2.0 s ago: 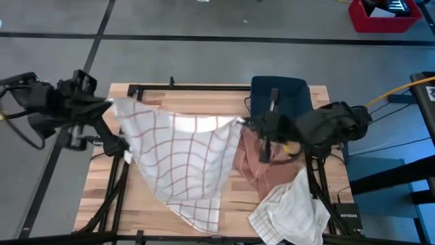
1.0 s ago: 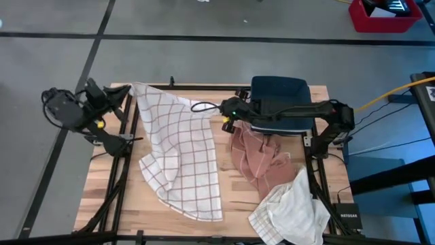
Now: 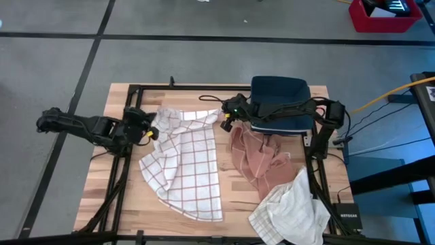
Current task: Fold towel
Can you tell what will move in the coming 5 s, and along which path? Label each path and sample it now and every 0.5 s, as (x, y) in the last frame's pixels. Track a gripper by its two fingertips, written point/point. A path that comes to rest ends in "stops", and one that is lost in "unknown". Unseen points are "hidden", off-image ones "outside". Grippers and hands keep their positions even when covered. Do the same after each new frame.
robot's left gripper: (157, 113)/(158, 114) (147, 100)/(147, 100) (156, 112)/(162, 116) (160, 155)/(163, 159) (148, 176)/(151, 180) (149, 196)/(152, 201) (160, 212)/(161, 217) (159, 203)/(161, 208) (163, 186)/(166, 191) (171, 177)/(173, 182) (149, 202)/(153, 207)
robot's right gripper: (222, 111)/(223, 111) (222, 102)/(223, 101) (225, 112)/(229, 104) (213, 174)/(212, 165) (211, 190)/(210, 182) (228, 185)/(227, 178) (225, 185)/(225, 178) (219, 191)/(219, 185) stops

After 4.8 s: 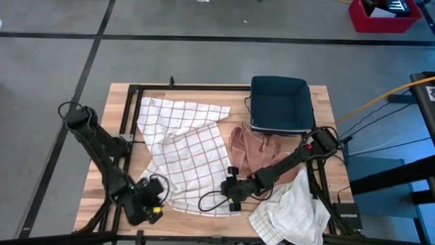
white towel with red checks: (186, 156) (186, 156) (187, 154) (187, 154) (187, 154) (188, 153) (189, 151) (190, 150) stops
robot's left gripper: (160, 202)/(162, 207) (147, 188)/(152, 192) (160, 165)/(164, 169) (173, 148)/(177, 152) (172, 179)/(174, 184) (157, 186)/(160, 191) (173, 164)/(177, 169) (179, 144)/(183, 148) (187, 134)/(191, 137) (180, 172)/(181, 178) (176, 171)/(177, 177)

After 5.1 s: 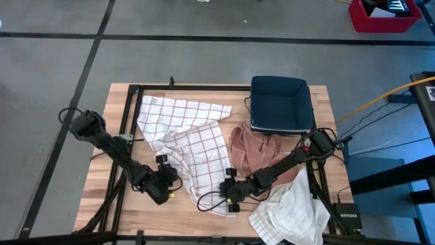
white towel with red checks: (190, 148) (190, 148) (189, 151) (186, 156) (185, 161) (184, 162) (185, 163) (185, 166) (186, 168) (186, 170) (189, 165)
robot's left gripper: (176, 170)/(177, 175) (176, 171)/(177, 172) (164, 182)/(164, 182) (151, 208)/(151, 208) (149, 224)/(149, 224) (148, 225)/(149, 229) (159, 203)/(161, 210) (167, 168)/(171, 173) (176, 151)/(180, 156) (176, 159)/(180, 164) (177, 168)/(180, 173)
robot's right gripper: (219, 196)/(219, 190) (220, 196)/(220, 190) (220, 196)/(220, 189) (220, 196)/(220, 189) (221, 199)/(220, 192) (219, 198)/(219, 191) (212, 169)/(213, 163) (219, 184)/(220, 178) (213, 144)/(215, 138) (223, 126)/(225, 121) (226, 106)/(228, 101)

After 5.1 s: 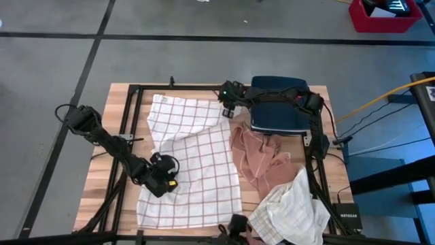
robot's left gripper: (175, 168)/(178, 173) (187, 145)/(189, 151) (199, 110)/(201, 115) (200, 110)/(202, 114) (185, 96)/(189, 99) (193, 104)/(195, 108) (182, 96)/(186, 100) (186, 110)/(188, 115) (156, 160)/(158, 165) (153, 168)/(156, 173) (151, 171)/(153, 175)
robot's right gripper: (225, 101)/(227, 96) (222, 137)/(224, 132) (223, 157)/(225, 152) (219, 162)/(220, 157) (224, 169)/(225, 163) (224, 167)/(225, 162) (223, 166)/(225, 161) (222, 165)/(223, 159) (218, 165)/(220, 159) (200, 152)/(201, 146) (217, 145)/(218, 139)

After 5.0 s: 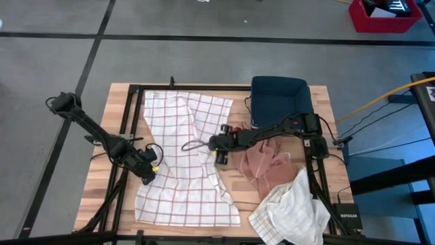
robot's left gripper: (151, 171)/(153, 175) (148, 175)/(150, 179) (144, 182)/(147, 186) (152, 174)/(154, 178) (137, 189)/(138, 194) (151, 178)/(152, 184) (144, 182)/(145, 188) (155, 211)/(154, 218) (145, 239)/outside (144, 232)/(145, 239) (142, 229)/(144, 236)
robot's right gripper: (217, 145)/(218, 139) (225, 132)/(226, 126) (201, 153)/(202, 147) (195, 150)/(196, 144) (202, 158)/(202, 145) (202, 161)/(203, 148) (204, 163)/(204, 151) (226, 202)/(223, 188) (234, 220)/(233, 206) (233, 221)/(233, 207) (236, 235)/(235, 221)

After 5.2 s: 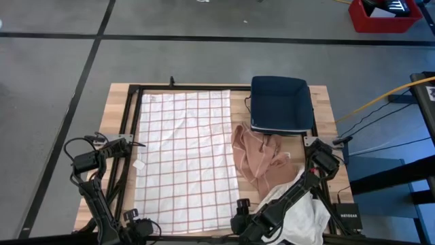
white towel with red checks: (186, 164) (186, 164) (186, 164) (186, 164) (186, 164) (186, 164) (185, 164) (185, 163) (184, 162) (185, 169) (186, 176)
robot's left gripper: (143, 229)/(144, 236) (141, 228)/(142, 235) (136, 227)/(138, 234) (131, 228)/(135, 234) (134, 237)/(138, 242) (138, 229)/(142, 234) (138, 222)/(142, 227) (140, 216)/(142, 218) (123, 231)/(123, 232) (119, 240)/(119, 240) outside
robot's right gripper: (236, 232)/(234, 218) (236, 226)/(235, 220) (235, 221)/(235, 221) (235, 221)/(235, 221) (234, 221)/(234, 221) (234, 221)/(234, 221) (234, 221)/(234, 221) (234, 221)/(234, 220) (234, 217)/(234, 217) (237, 216)/(237, 215) (240, 233)/(240, 232)

